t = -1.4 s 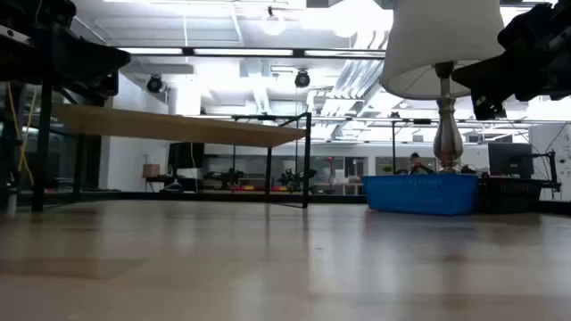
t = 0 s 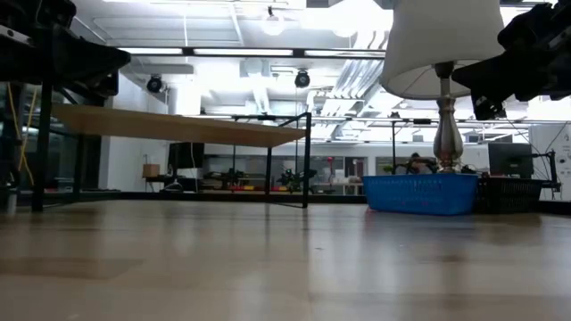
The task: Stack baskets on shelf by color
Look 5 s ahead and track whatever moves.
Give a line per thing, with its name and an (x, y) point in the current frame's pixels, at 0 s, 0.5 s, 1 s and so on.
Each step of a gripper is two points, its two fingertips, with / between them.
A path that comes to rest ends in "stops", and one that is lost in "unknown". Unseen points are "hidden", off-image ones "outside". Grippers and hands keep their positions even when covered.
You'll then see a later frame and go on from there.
blue plastic basket: (420, 193) (420, 193) (420, 193) (420, 193) (420, 193) (420, 193) (420, 193) (420, 193) (420, 193) (408, 152) (337, 41)
robot's right gripper: (452, 78)/(452, 78) (452, 78)/(452, 78) (452, 78)/(452, 78) (448, 80)/(448, 80) (451, 18)/(451, 18) (429, 77)/(428, 82) (453, 124)/(446, 130) (465, 168)/(454, 167) (464, 197)/(452, 192) (433, 152)/(432, 153) (356, 0)/(356, 0)

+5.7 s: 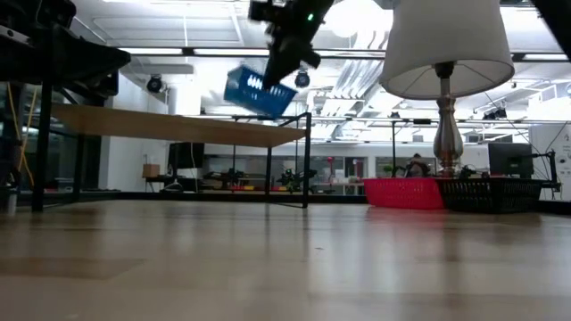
blue plastic basket: (260, 93) (269, 109) stops
robot's right gripper: (264, 92)/(264, 92) (274, 114)/(274, 114) (277, 105)/(277, 105) (276, 106)/(274, 104) (269, 92)/(265, 89) (234, 55)/(233, 56) (210, 70)/(210, 70) (225, 98)/(225, 98) (234, 105)/(234, 105) (236, 77)/(236, 77) (283, 75)/(283, 75)

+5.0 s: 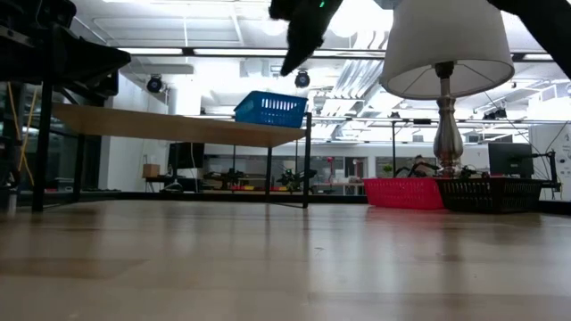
robot's right gripper: (283, 75)/(283, 75) (346, 14)/(346, 14) (471, 7)/(471, 7) outside outside outside stops

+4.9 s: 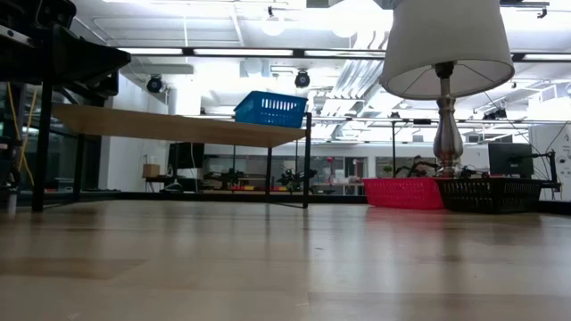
blue plastic basket: hidden hidden hidden (243, 4) (262, 41) (273, 69) (273, 77) (274, 77) (277, 79) (277, 80) (274, 86)
robot's right gripper: outside outside outside outside (285, 57)/(285, 57) (284, 77)/(284, 77) (282, 82)/(282, 82) stops

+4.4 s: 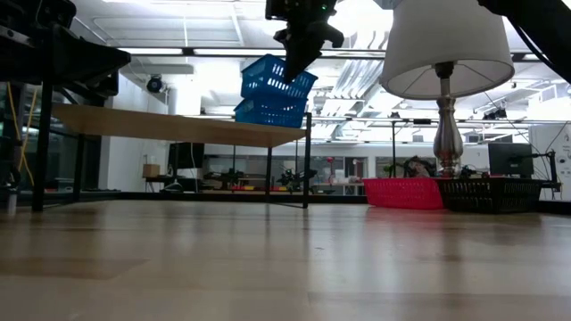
blue plastic basket: (277, 79) (275, 85) (272, 90) (270, 96) (267, 103) (266, 108) stops
robot's left gripper: (131, 60)/(131, 60) (131, 60)/(131, 60) (131, 60)/(131, 60) (131, 60)/(131, 60) (131, 61)/(131, 60) (131, 60)/(131, 60) (131, 60)/(131, 60) (131, 61)/(131, 60) (131, 60)/(131, 60) (128, 1)/(127, 0) outside
robot's right gripper: (285, 83)/(285, 83) (285, 83)/(285, 83) (284, 83)/(280, 82) (290, 83)/(286, 80) (289, 81)/(289, 81) (274, 64)/(274, 64) (356, 106)/(356, 106) (403, 96)/(403, 96) (386, 0)/(386, 0) (385, 20)/(385, 20) (383, 24)/(383, 24)

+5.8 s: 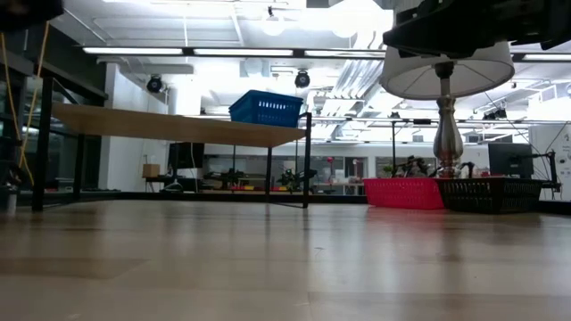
blue plastic basket: hidden hidden hidden hidden (4, 55) (253, 12) (258, 38) (262, 59) (262, 66) (262, 81) (261, 100)
robot's left gripper: outside outside outside outside (63, 70)/(62, 70) outside (248, 27)/(248, 27) (248, 46)/(248, 46) (251, 50)/(251, 50) (250, 50)/(252, 51) (247, 47)/(253, 49)
robot's right gripper: (386, 36)/(386, 36) (387, 38)/(387, 38) (388, 41)/(388, 41) (388, 42)/(388, 42) (389, 44)/(389, 44) (389, 45)/(389, 45) (391, 50)/(391, 50) stops

